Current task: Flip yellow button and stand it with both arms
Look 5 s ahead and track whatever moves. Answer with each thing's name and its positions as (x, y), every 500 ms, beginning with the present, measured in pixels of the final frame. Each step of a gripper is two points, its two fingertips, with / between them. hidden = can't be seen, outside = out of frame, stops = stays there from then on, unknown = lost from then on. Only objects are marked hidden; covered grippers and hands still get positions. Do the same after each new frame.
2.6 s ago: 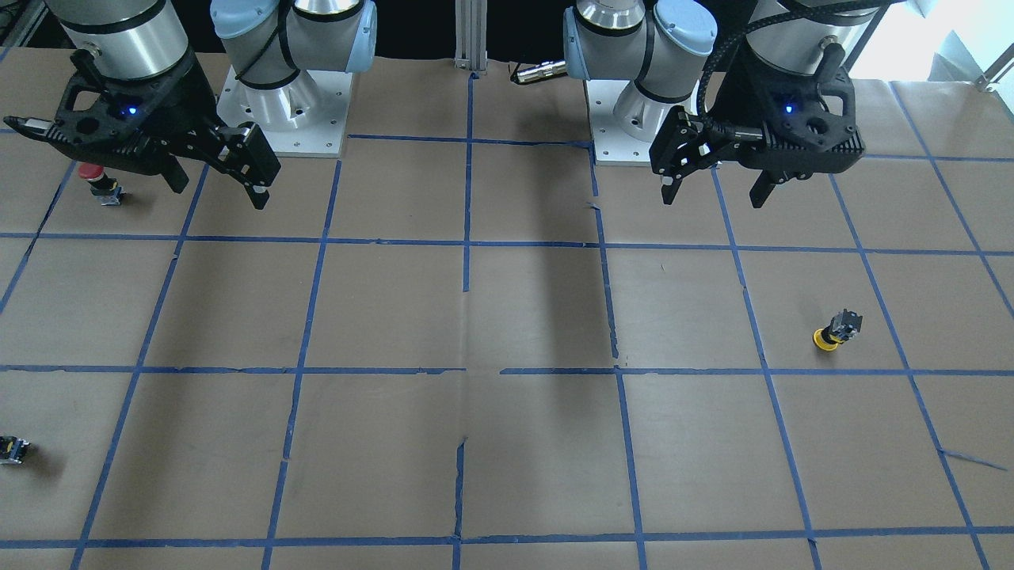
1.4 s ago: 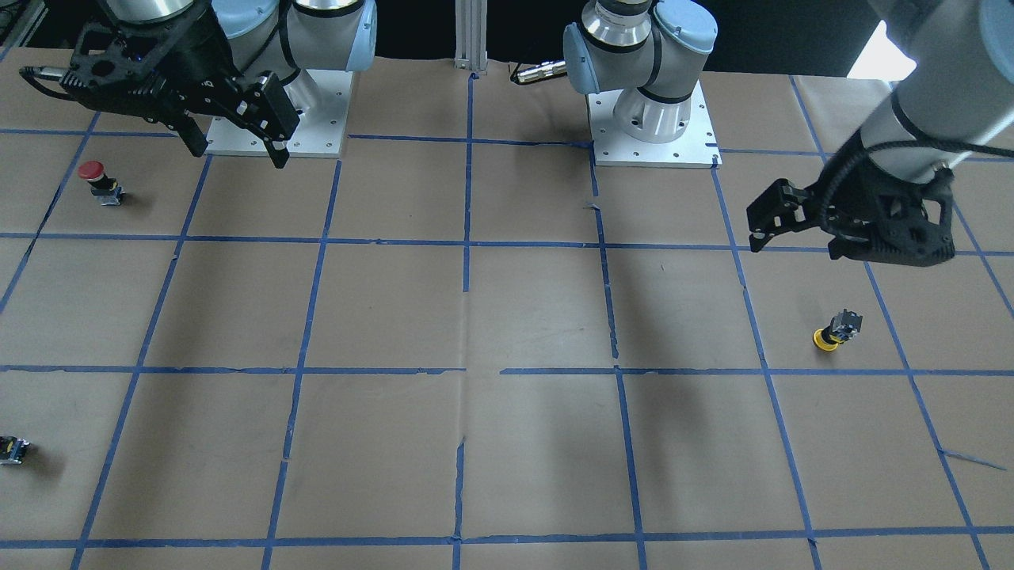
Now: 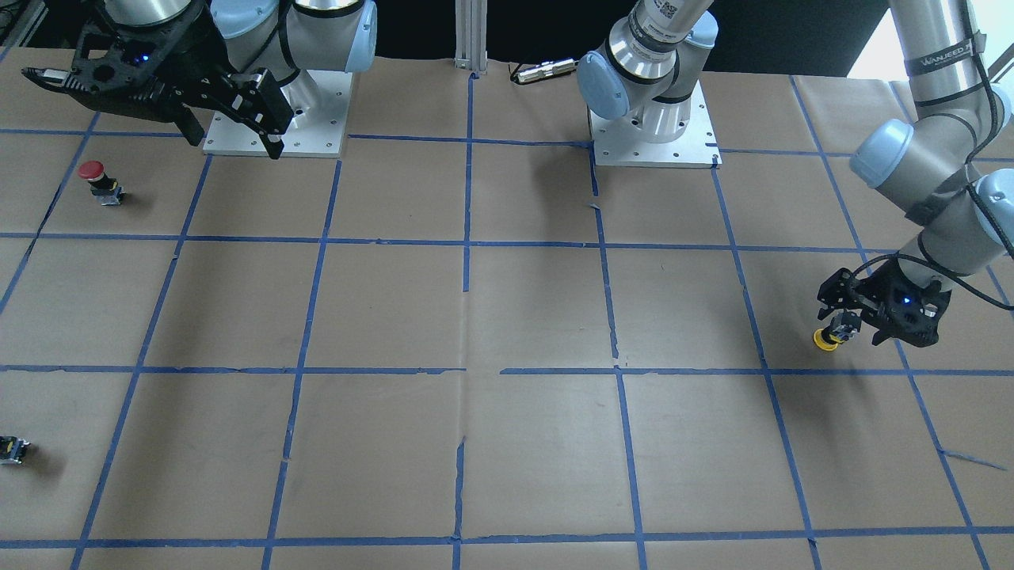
yellow push button: (837, 329) (803, 317) (770, 305) (721, 286) (577, 228) (523, 176) (470, 124) (425, 79) stops
robot's left gripper: (872, 339)/(821, 316) (857, 334)/(833, 322) (846, 323)/(828, 313) (742, 288)/(726, 276) (600, 228)/(587, 214) (475, 134)/(466, 111) (448, 97)/(445, 69) stops
robot's right gripper: (274, 153)/(201, 141) (271, 165)/(198, 151) (271, 168)/(199, 154) (272, 168)/(199, 154) (271, 173)/(199, 158) (270, 203)/(215, 188) (284, 195)/(260, 177) (316, 148)/(320, 124) (345, 118)/(357, 87) (376, 120)/(383, 84) (379, 96)/(387, 63)

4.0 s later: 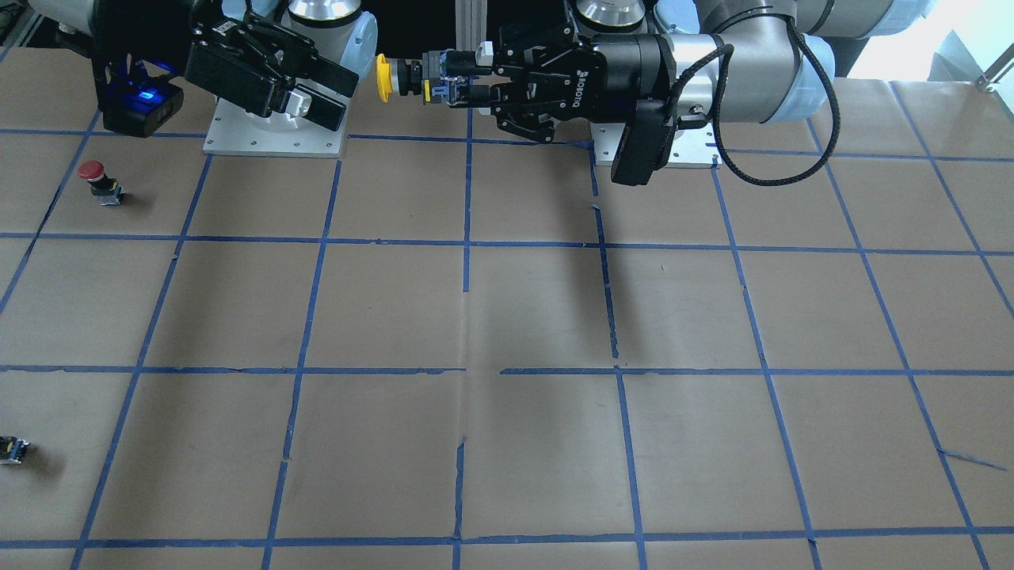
yellow push button: (425, 79) (425, 78) (425, 78) (423, 76) (422, 75) (391, 99) (320, 156) (253, 209) (203, 245) (150, 269) (97, 292)
robot's left gripper: (444, 94)/(443, 67) (444, 94)/(443, 66) (444, 93)/(443, 65) (444, 91)/(443, 62) (444, 92)/(443, 64) (453, 110)/(450, 50) (480, 148)/(465, 89) (555, 225)/(515, 190) (703, 253)/(635, 241) (770, 232)/(692, 228) (757, 221)/(679, 217)
robot's right gripper: (345, 118)/(357, 87) (376, 120)/(383, 84) (379, 96)/(387, 63) (387, 93)/(392, 67) (393, 91)/(396, 75) (389, 94)/(393, 78) (301, 127)/(314, 110) (223, 225)/(228, 209) (182, 255)/(165, 247) (90, 285)/(61, 284) (44, 301)/(13, 303)

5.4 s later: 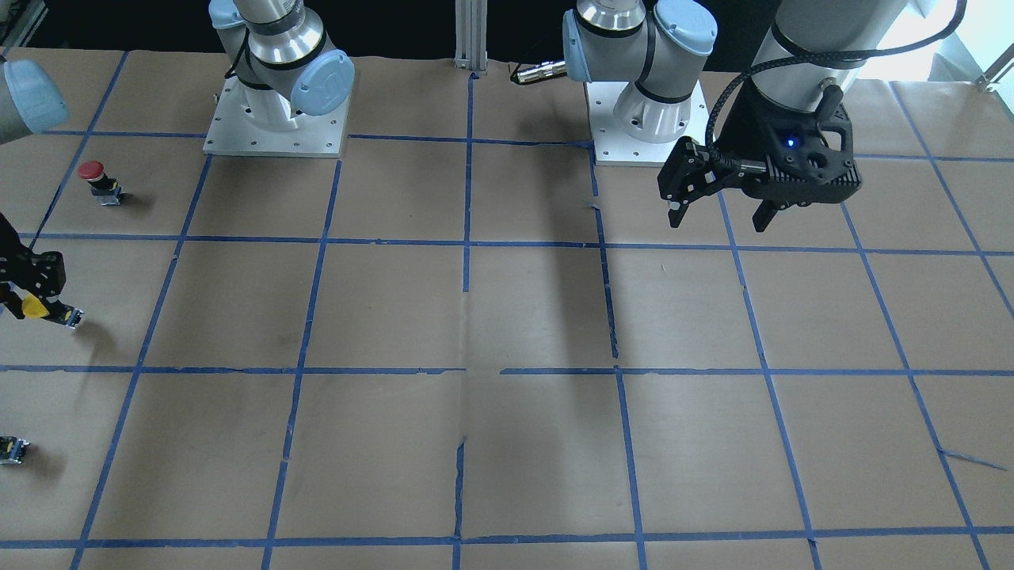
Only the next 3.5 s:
robot's right gripper: (56, 311)/(26, 314) (58, 309)/(29, 311) (71, 302)/(20, 305) (50, 262)/outside (75, 187)/(10, 180) (219, 134)/(148, 122) (257, 133)/(186, 119) (255, 134)/(184, 119)

